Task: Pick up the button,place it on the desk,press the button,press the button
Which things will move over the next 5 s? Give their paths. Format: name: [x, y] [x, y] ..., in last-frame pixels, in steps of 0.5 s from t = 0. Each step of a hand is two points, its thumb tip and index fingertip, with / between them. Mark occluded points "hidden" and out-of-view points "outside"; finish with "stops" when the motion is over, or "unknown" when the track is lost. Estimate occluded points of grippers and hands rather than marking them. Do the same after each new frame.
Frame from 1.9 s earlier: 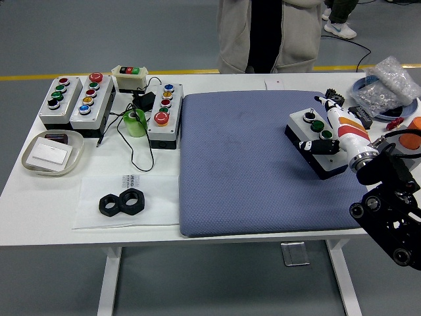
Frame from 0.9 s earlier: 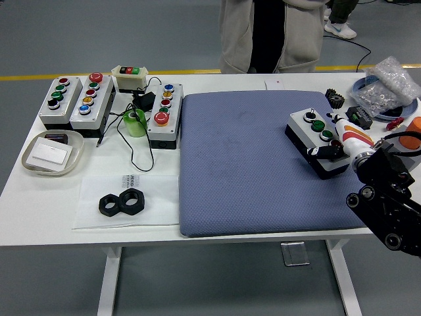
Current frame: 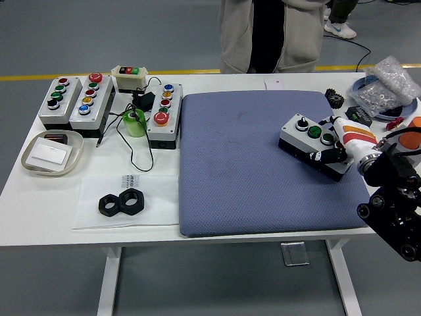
grey four-button control box: [315, 147] [295, 161] [274, 185] [272, 189] [277, 188] stops
right hand (white robot hand): [306, 156]/[320, 123] [291, 174]/[289, 136] [274, 200]/[259, 161] [272, 205]/[257, 166] [277, 205]/[260, 162] [278, 202]/[259, 152] [290, 190]/[280, 135] [314, 149]/[318, 120] [306, 176]/[305, 159] [300, 186]/[302, 169] [297, 191]/[300, 174]

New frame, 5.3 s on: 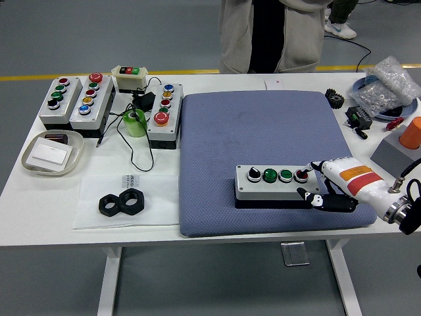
right hand (white robot hand): [298, 190]/[300, 173] [300, 188]/[302, 173] [298, 191]/[300, 175] [289, 186]/[290, 172] [282, 186]/[282, 172] [280, 190]/[281, 174] [280, 195]/[282, 176] [285, 182]/[286, 164] [306, 140]/[308, 117] [353, 115]/[359, 86] [381, 112]/[379, 104]

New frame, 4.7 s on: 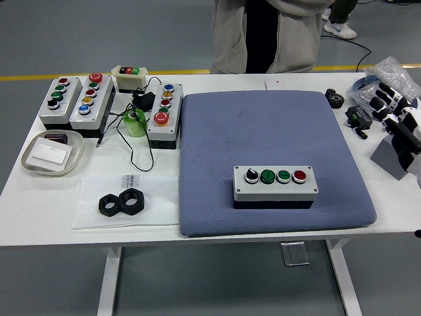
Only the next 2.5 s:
right hand (white robot hand): [374, 113]/[380, 84] [385, 111]/[379, 118] [390, 105]/[384, 113] [393, 101]/[386, 109] stops

